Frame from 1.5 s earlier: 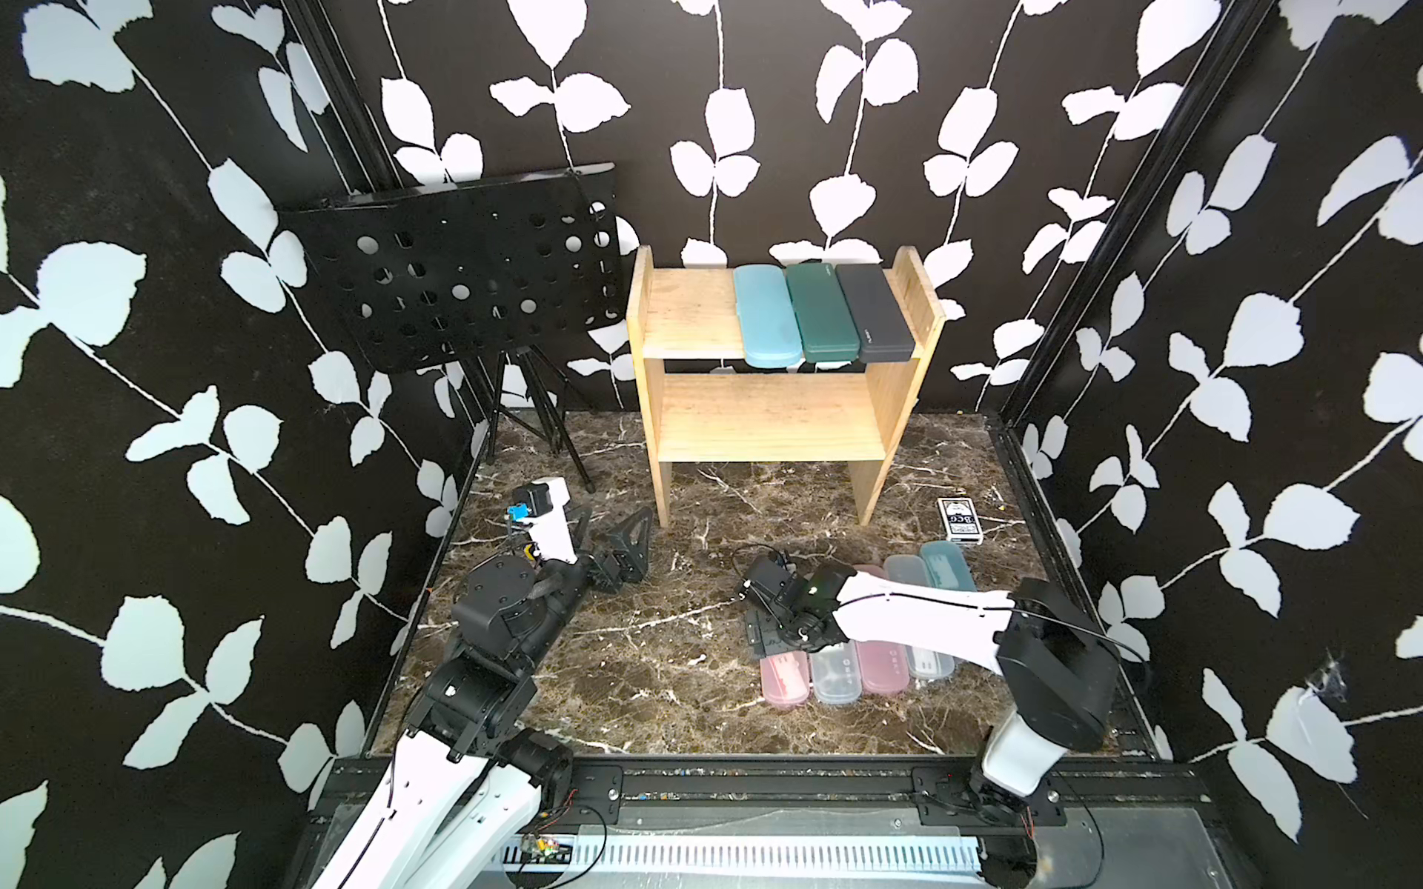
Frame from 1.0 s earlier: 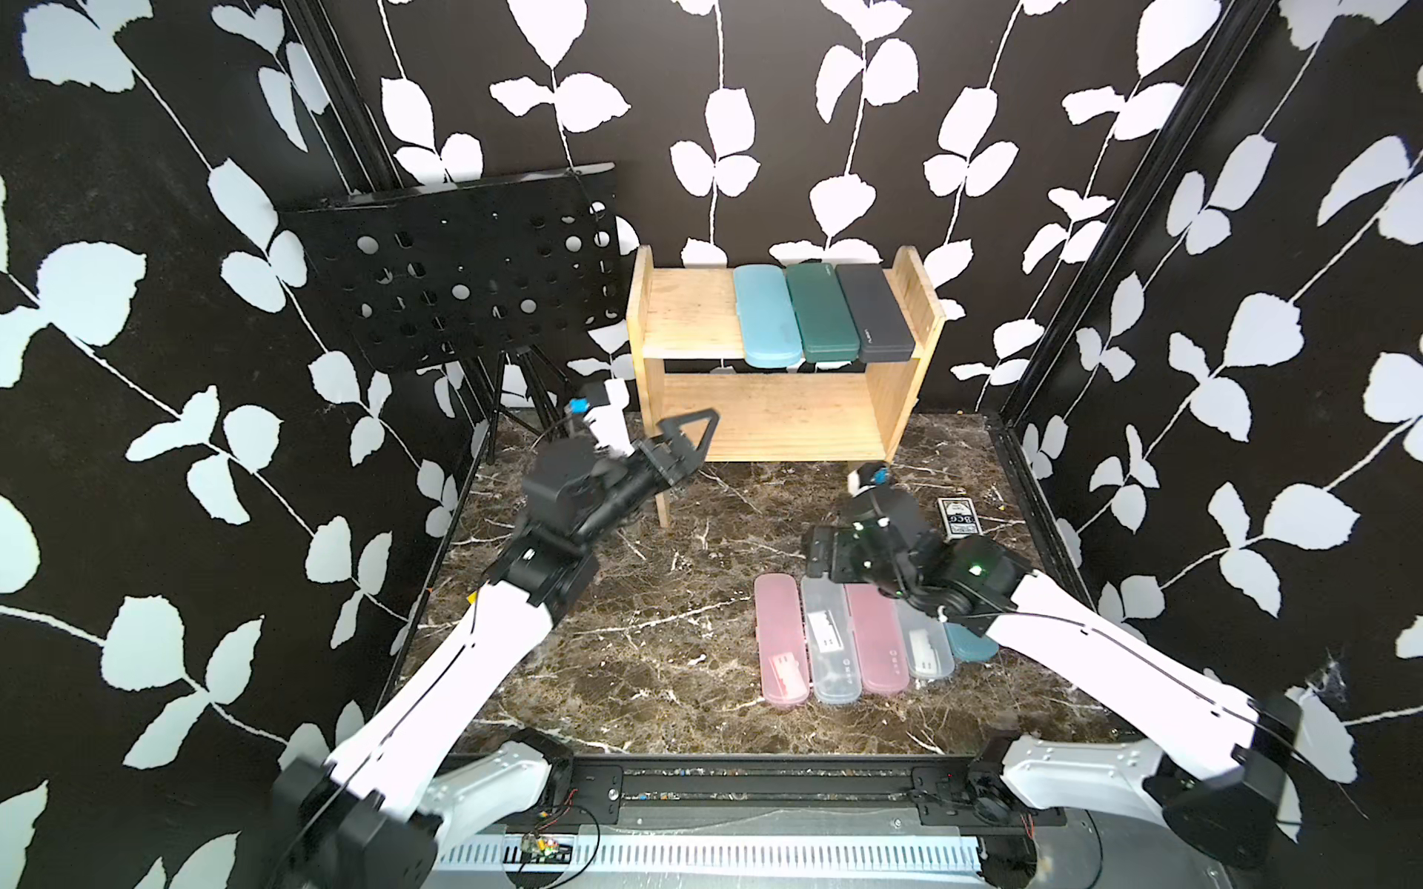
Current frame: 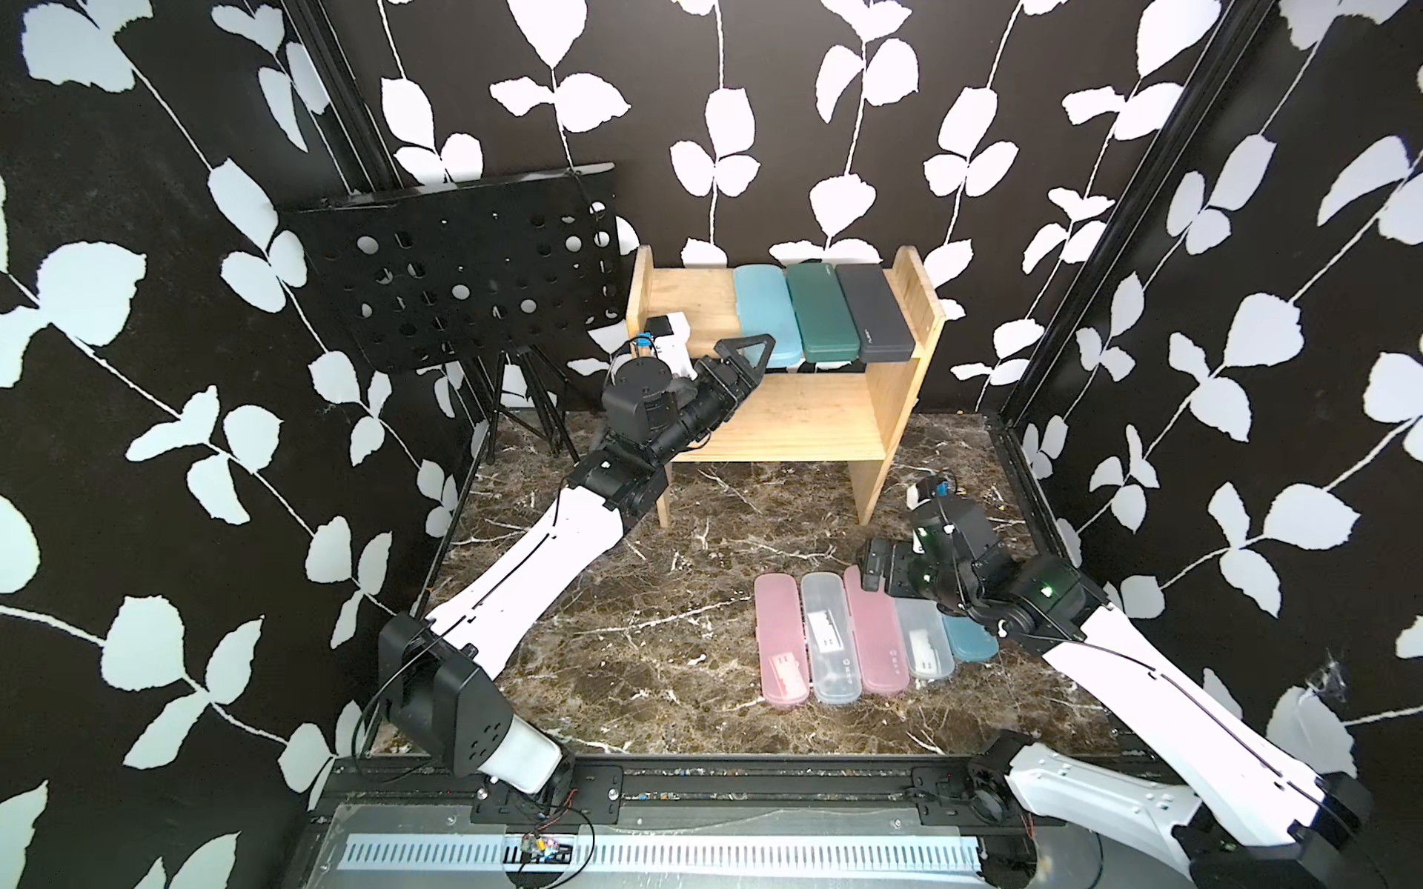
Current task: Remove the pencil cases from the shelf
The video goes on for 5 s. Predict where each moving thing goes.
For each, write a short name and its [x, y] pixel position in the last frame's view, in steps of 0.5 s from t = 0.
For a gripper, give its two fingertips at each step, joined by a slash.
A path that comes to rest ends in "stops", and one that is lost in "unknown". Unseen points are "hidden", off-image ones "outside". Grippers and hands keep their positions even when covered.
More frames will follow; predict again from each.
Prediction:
light blue pencil case: [767, 316] [767, 316] [767, 316] [766, 305] [749, 308] [720, 330] [698, 381] [685, 420] [679, 430] [694, 461] [734, 525]
left gripper: [772, 338]/[729, 340] [770, 342]/[743, 342] [769, 347]/[756, 344] [771, 347]/[760, 344] [757, 363]/[748, 360] [730, 400]/[721, 397] [699, 464]/[690, 462] [681, 509]/[672, 507] [675, 518]/[666, 516] [658, 525]/[644, 529] [620, 531]/[591, 551]
right gripper: [865, 542]/[858, 585] [865, 545]/[858, 587] [865, 547]/[858, 589] [865, 547]/[858, 589] [861, 547]/[856, 589] [837, 536]/[834, 579] [739, 483]/[749, 527] [663, 445]/[683, 488] [642, 441]/[662, 478] [658, 466]/[675, 500] [701, 527]/[713, 560]

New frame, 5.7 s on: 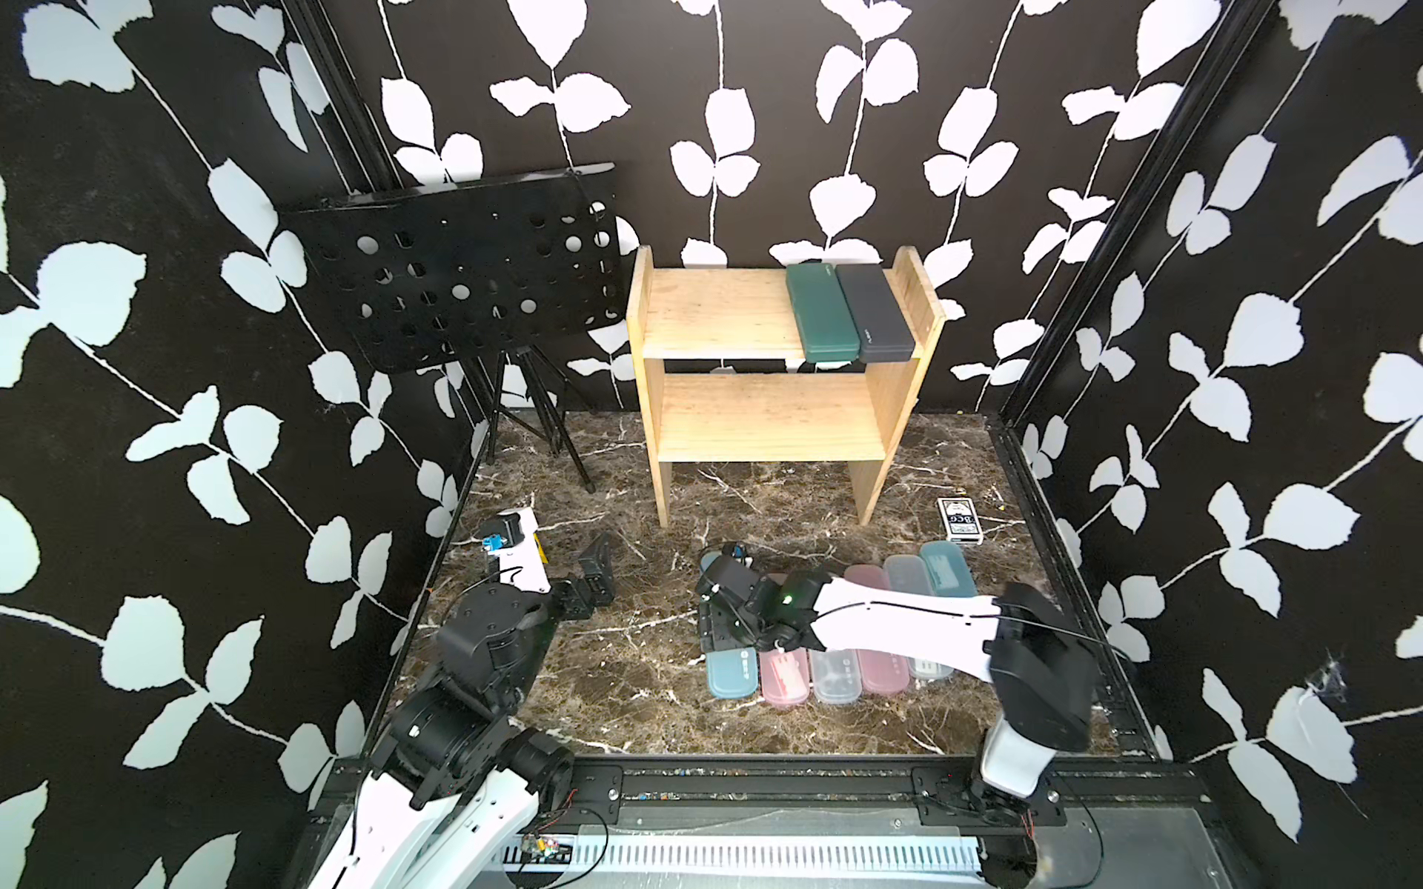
left gripper: [611, 531]/[583, 553] [621, 533]/[594, 553] [623, 534]/[594, 553] [626, 536]/[597, 553] [668, 505]/[632, 511] [745, 436]/[696, 434] [804, 367]/[751, 367] [824, 332]/[775, 331] [832, 331]/[788, 329] [837, 338]/[809, 334] [835, 342]/[823, 337]
right gripper: [700, 607]/[705, 647] [696, 622]/[700, 656] [694, 623]/[698, 656] [693, 623]/[698, 658] [728, 574]/[733, 613] [811, 529]/[809, 570] [875, 527]/[866, 571] [895, 534]/[884, 578] stops

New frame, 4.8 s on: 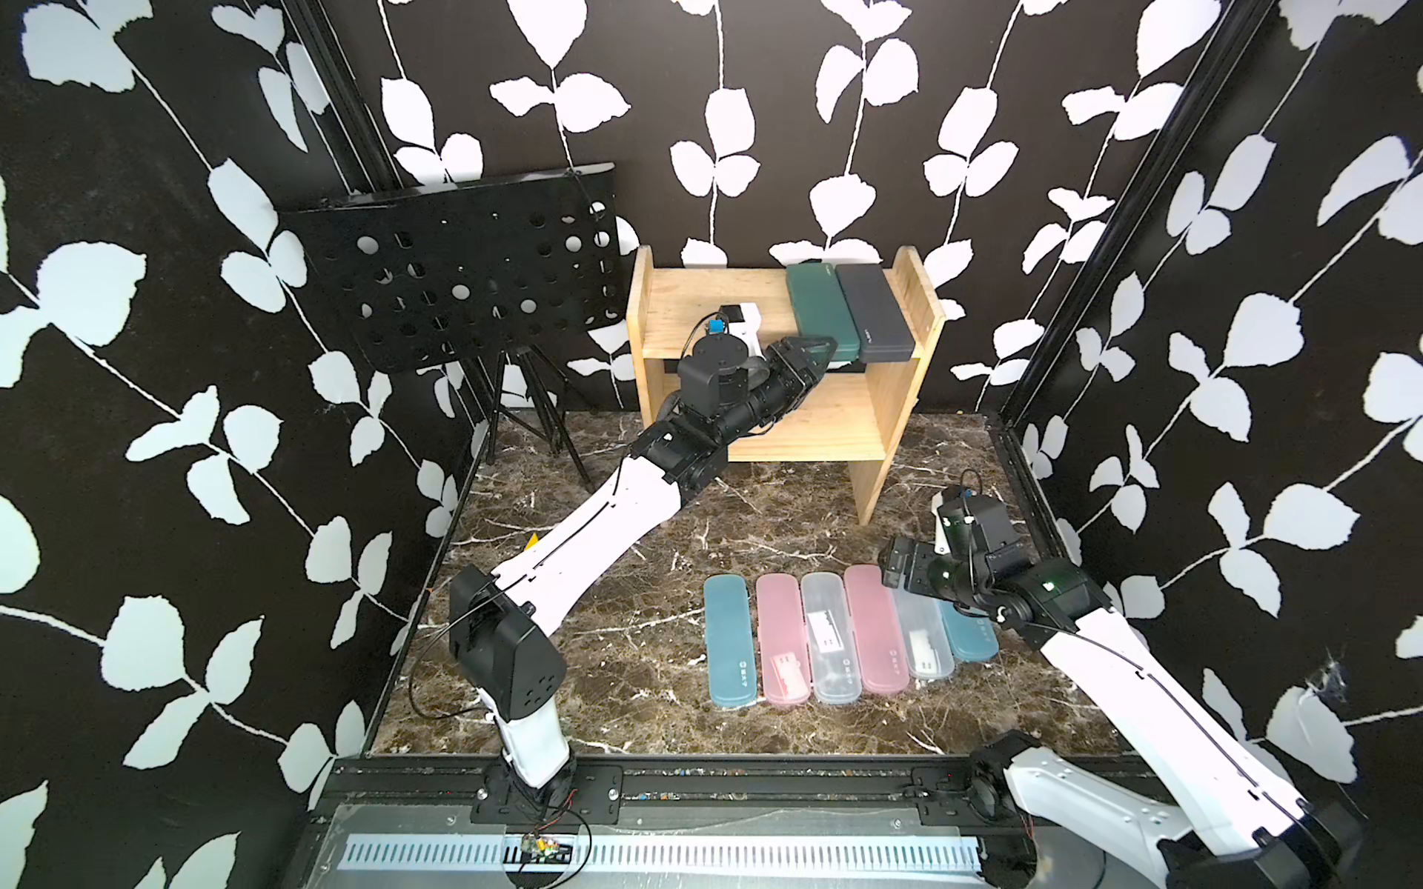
dark green pencil case: [821, 313] [821, 305] [779, 329] [731, 386] [683, 420] [677, 435] [698, 474] [710, 584] [684, 601] [677, 610] [685, 613]
left gripper: [836, 340]/[823, 336] [834, 344]/[823, 340] [789, 386]/[778, 383] [730, 463]/[719, 461] [683, 508]/[672, 506] [672, 518]/[657, 519] [649, 519]/[613, 545] [578, 515]/[550, 545] [592, 526]/[569, 548] [599, 533]/[578, 550] [613, 531]/[588, 547]
right gripper: [887, 540]/[881, 582] [887, 540]/[881, 582] [877, 545]/[872, 587] [791, 491]/[796, 535] [667, 452]/[690, 489] [643, 444]/[665, 479] [665, 483]/[684, 517] [679, 577]/[688, 612] [656, 588]/[662, 621] [649, 595]/[654, 626] [663, 586]/[669, 618]

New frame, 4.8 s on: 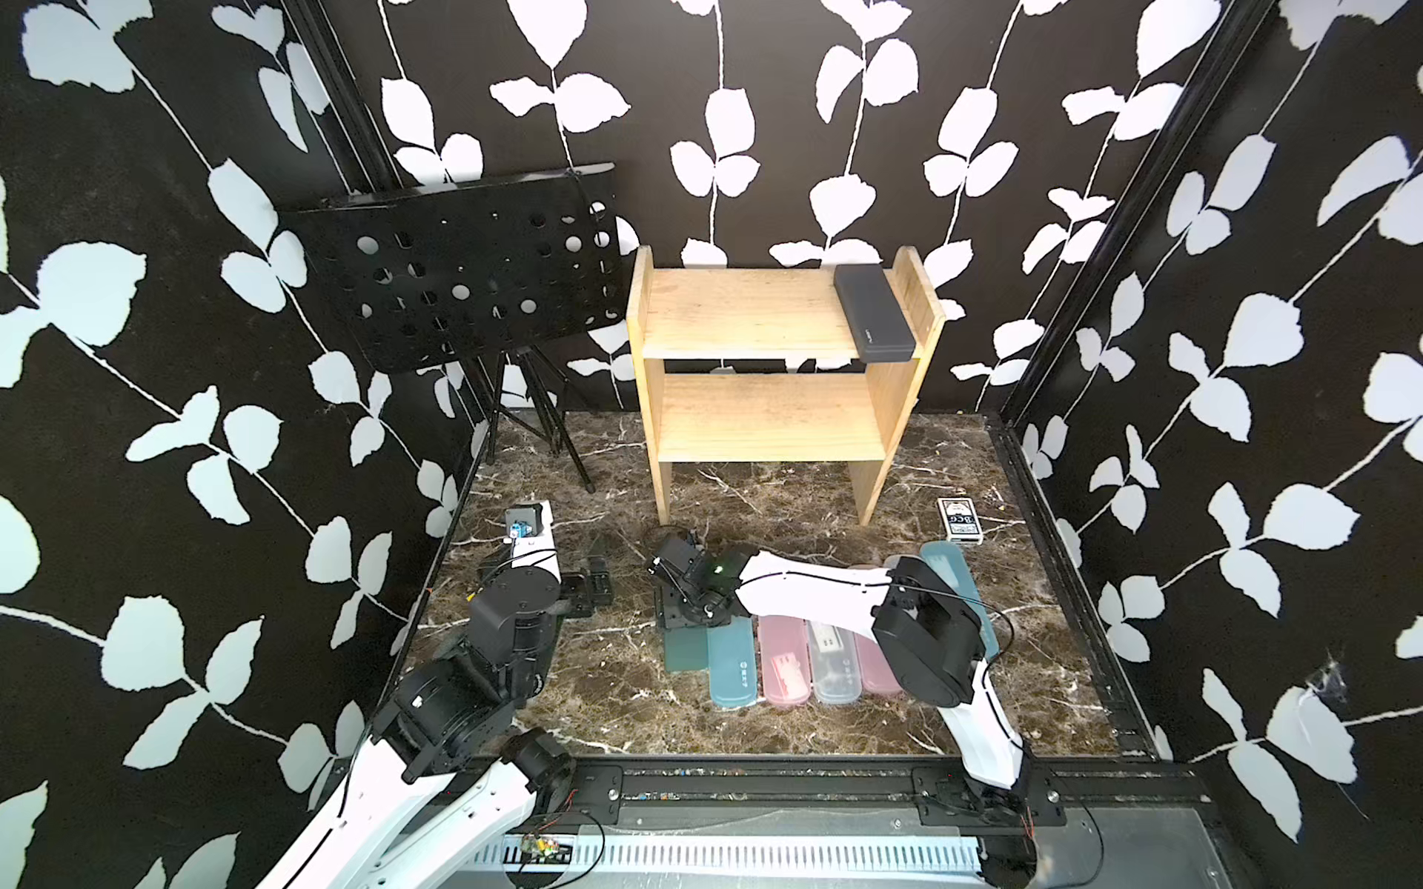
dark gray pencil case: [874, 311] [874, 311] [874, 311] [874, 311] [874, 310] [876, 307] [873, 308] [853, 325] [760, 408] [706, 451] [684, 471]
left gripper: [600, 536]/[578, 553] [638, 520]/[607, 535] [732, 457]/[691, 461] [852, 355]/[803, 345] [877, 328]/[837, 319] [891, 336]/[871, 329] [889, 347]/[876, 340] [867, 376]/[856, 370] [763, 477]/[752, 473] [711, 523]/[700, 520] [691, 541]/[680, 538]
right gripper: [654, 598]/[660, 629] [683, 562]/[687, 597] [778, 539]/[775, 581] [896, 541]/[885, 585] [899, 547]/[890, 587] [902, 547]/[891, 587] [904, 547]/[893, 587] [907, 538]/[901, 578] [827, 475]/[843, 515] [702, 457]/[722, 494] [650, 461]/[670, 493]

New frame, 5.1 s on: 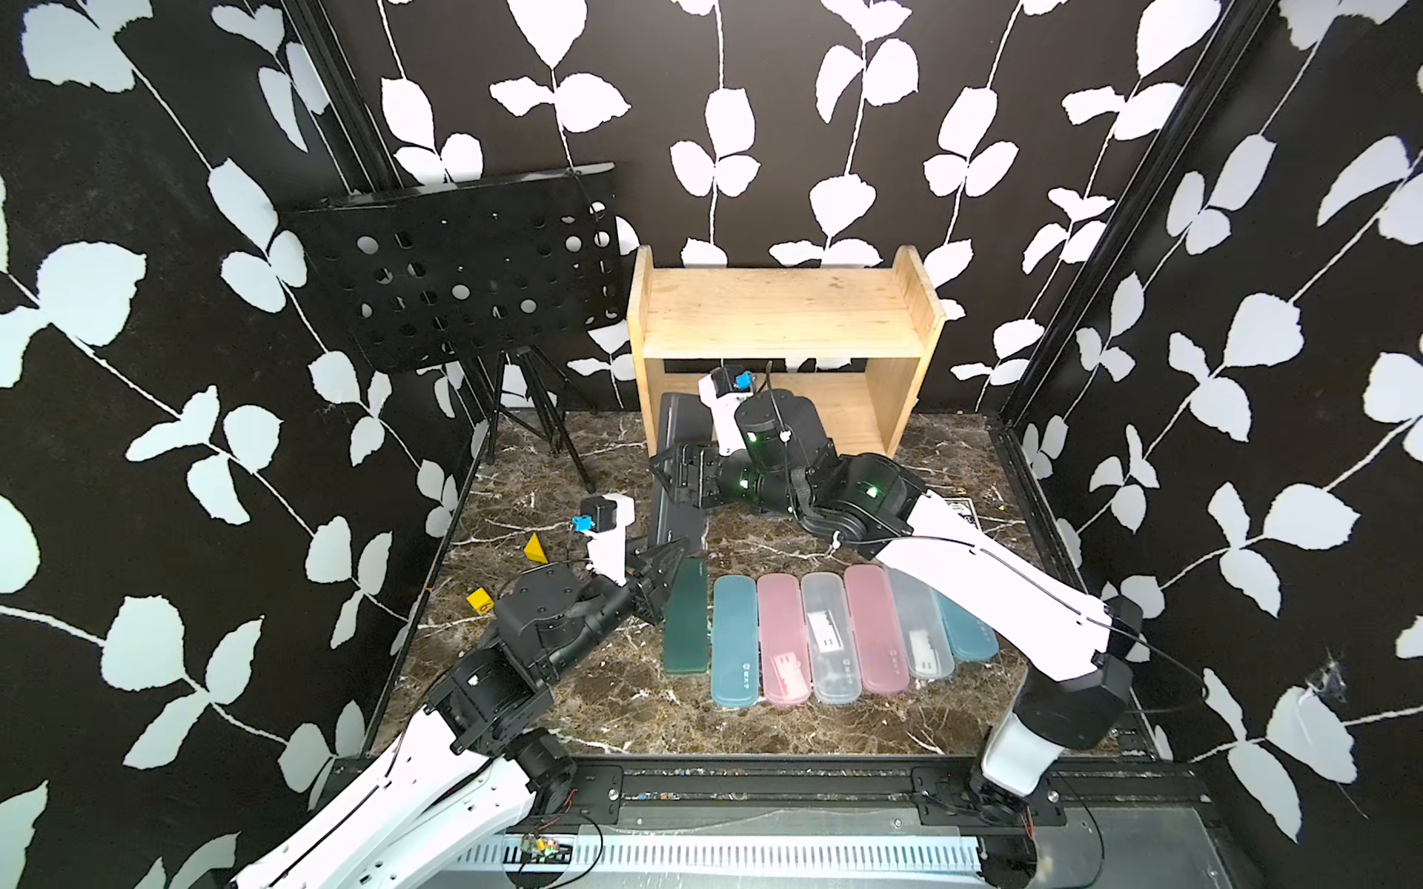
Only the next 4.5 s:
dark gray pencil case: [683, 473] [689, 487] [645, 587] [631, 605] stops
left gripper: [689, 542]/[678, 540] [645, 549]/[620, 562] [540, 547]/[520, 571] [538, 549]/[516, 571] [554, 547]/[530, 568] [578, 521]/[552, 533] [588, 519]/[561, 523] [596, 528]/[569, 530] stops
right gripper: [649, 462]/[669, 493] [663, 478]/[678, 507] [623, 558]/[627, 589] [607, 567]/[611, 600] [612, 562]/[616, 598] [743, 529]/[748, 571] [896, 505]/[894, 548] [932, 521]/[925, 560] [921, 539]/[915, 574] [918, 538]/[914, 571]

